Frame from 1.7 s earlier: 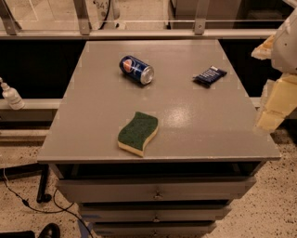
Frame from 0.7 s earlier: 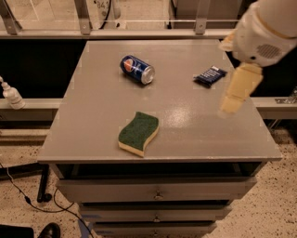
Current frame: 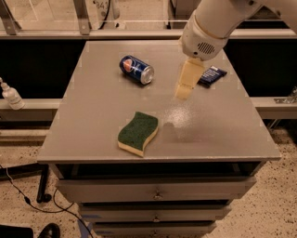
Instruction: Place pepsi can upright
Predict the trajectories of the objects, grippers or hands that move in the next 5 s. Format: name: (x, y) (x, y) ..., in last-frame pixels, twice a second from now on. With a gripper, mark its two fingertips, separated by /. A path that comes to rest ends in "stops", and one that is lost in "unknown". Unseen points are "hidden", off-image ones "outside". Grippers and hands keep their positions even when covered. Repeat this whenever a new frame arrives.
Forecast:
robot gripper with yellow fingers: (179, 100)/(180, 42) (173, 97)/(178, 42) (162, 90)/(173, 40) (150, 80)/(167, 38) (139, 71)/(159, 36) (127, 72)/(148, 39) (119, 74)/(141, 43) (115, 77)/(139, 48) (114, 82)/(141, 52) (119, 77)/(139, 55) (124, 72)/(137, 59)

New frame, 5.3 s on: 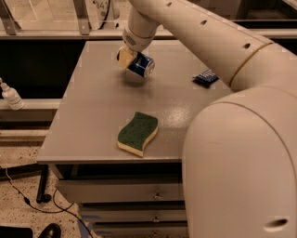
blue pepsi can: (136, 63) (130, 60) (127, 59) (134, 58) (139, 60) (144, 62) (153, 63) (179, 63) (199, 70) (207, 78) (215, 86)
robot gripper with yellow fingers: (122, 67)/(134, 53) (116, 63)/(128, 50) (113, 62)/(123, 48) (121, 59)/(129, 46) (126, 61)/(135, 47) (131, 63)/(140, 48) (141, 64)/(151, 49) (167, 64)/(178, 48) (187, 69)/(200, 54) (195, 76)/(210, 63) (204, 83)/(219, 71)

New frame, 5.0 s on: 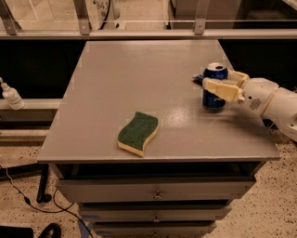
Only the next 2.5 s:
blue pepsi can: (215, 86) (217, 88) (217, 86) (220, 89) stops
robot gripper with yellow fingers: (204, 83)/(219, 71) (207, 86)/(222, 73) (206, 86)/(222, 74) (213, 102)/(235, 77) (230, 109)/(255, 77) (243, 111)/(268, 75)

